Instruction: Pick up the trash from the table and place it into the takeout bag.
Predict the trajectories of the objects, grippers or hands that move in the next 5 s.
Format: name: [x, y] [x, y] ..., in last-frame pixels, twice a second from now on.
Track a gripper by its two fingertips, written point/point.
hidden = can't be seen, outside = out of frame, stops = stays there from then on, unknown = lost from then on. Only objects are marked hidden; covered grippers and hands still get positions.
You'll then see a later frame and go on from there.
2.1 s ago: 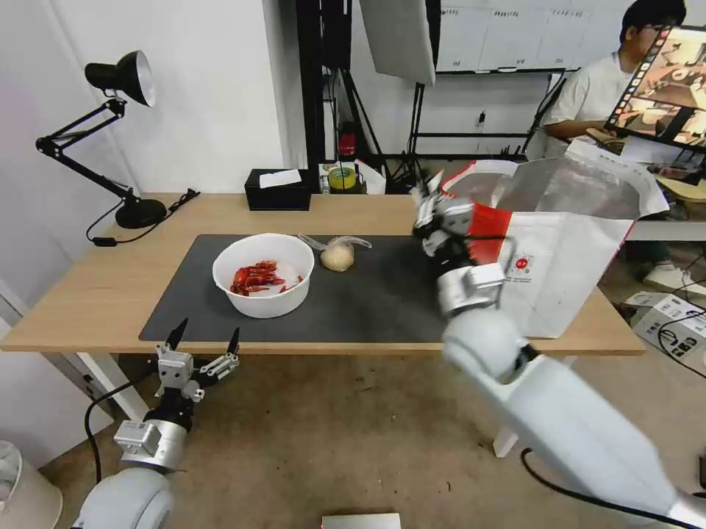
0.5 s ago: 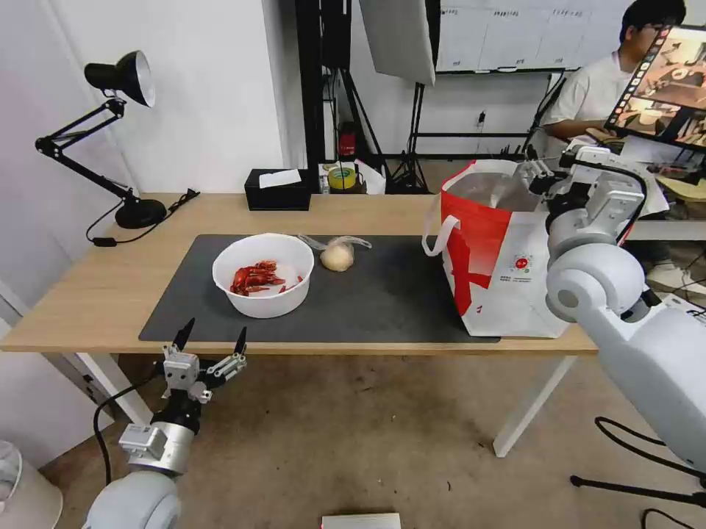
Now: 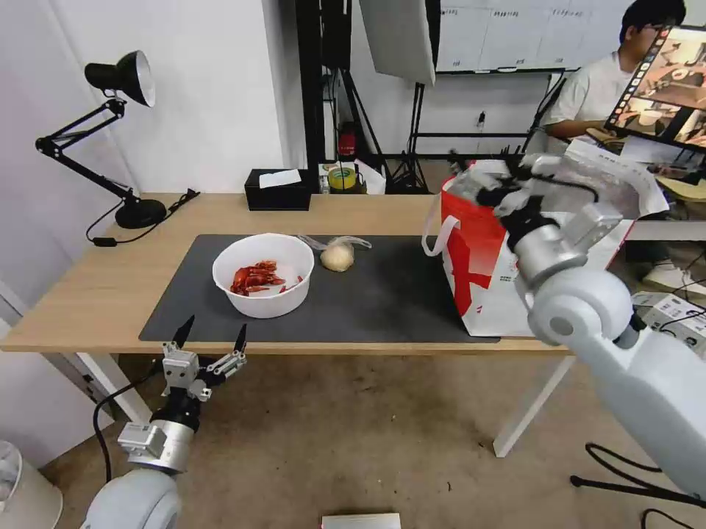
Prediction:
robot's left gripper: [192, 320]/[246, 327] [191, 321]/[245, 327] [188, 328]/[243, 334] [189, 337]/[244, 343] [186, 336]/[241, 342] [180, 340]/[235, 344] [180, 337]/[234, 341] stops
robot's right gripper: [503, 156]/[452, 153] [449, 231]/[404, 246] [503, 318]/[451, 330] [487, 348]/[436, 358] [438, 295]/[390, 311] [402, 242]/[358, 254] [374, 231]/[333, 237] [360, 235]/[322, 242] [352, 241]/[316, 249] [354, 249]/[320, 258] [357, 254]/[322, 263]

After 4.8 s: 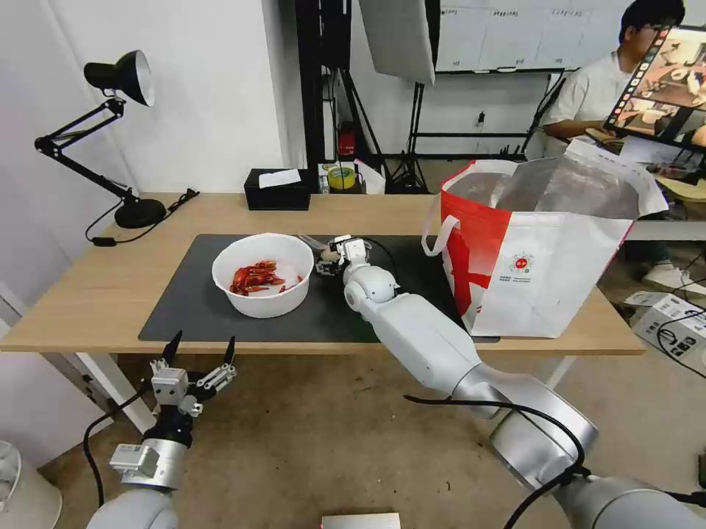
knotted plastic bag with beige food: [336, 253] [339, 251] [347, 247] [359, 213] [401, 169] [524, 130] [537, 154] hidden hidden hidden hidden
robot's right gripper: [356, 252]/[321, 261] [354, 255]/[325, 262] [353, 249]/[339, 253] [362, 219]/[358, 220] [381, 171]/[376, 172] [530, 136]/[524, 135] [545, 166]/[523, 165] [553, 177]/[499, 175] [519, 163]/[461, 161] [453, 207]/[403, 220] [472, 289]/[421, 304]

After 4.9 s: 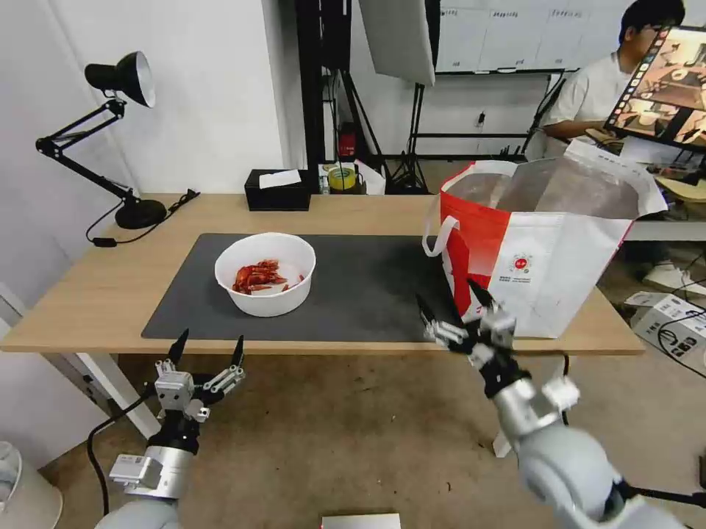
white bowl with crayfish shells: [265, 273] [265, 273] [265, 273] [265, 273] [265, 273] [265, 273] [265, 273] [265, 273] [272, 274] [282, 282] [306, 260]
robot's left gripper: [186, 334]/[243, 338] [188, 337]/[245, 342] [187, 335]/[245, 340] [182, 300]/[238, 307] [174, 255]/[224, 259] [196, 254]/[237, 254] [206, 263]/[245, 260] [216, 273]/[254, 267] [235, 276]/[254, 273] [242, 273]/[242, 273] [265, 247]/[265, 247]
robot's right gripper: [466, 277]/[417, 293] [495, 347]/[442, 356] [493, 355]/[439, 363] stops

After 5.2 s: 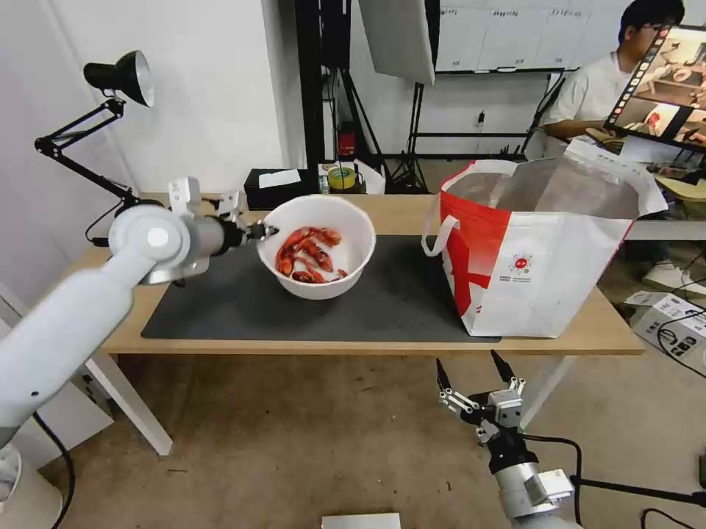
white bowl with crayfish shells: [316, 247] [372, 187] [441, 153] [480, 148] [515, 138] [524, 145] [518, 165] [517, 194] [502, 242] hidden hidden
robot's left gripper: [277, 230]/[277, 230] [327, 171]/[327, 171] [388, 138]/[389, 138] [429, 137]/[429, 137] [456, 129]/[456, 129] [460, 124]/[460, 124] [455, 142]/[455, 142] [472, 155]/[474, 156] [461, 166]/[491, 169] [357, 158]/[405, 169] [238, 181]/[288, 189]

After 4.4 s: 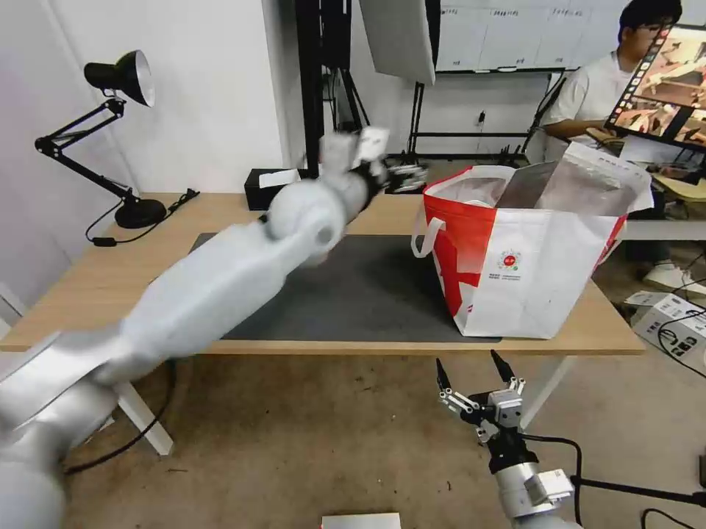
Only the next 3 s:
robot's left gripper: [384, 154]/[432, 165] [253, 172]/[302, 181] [178, 233]/[231, 236] [152, 312]/[206, 305] [156, 355]/[210, 349] stops

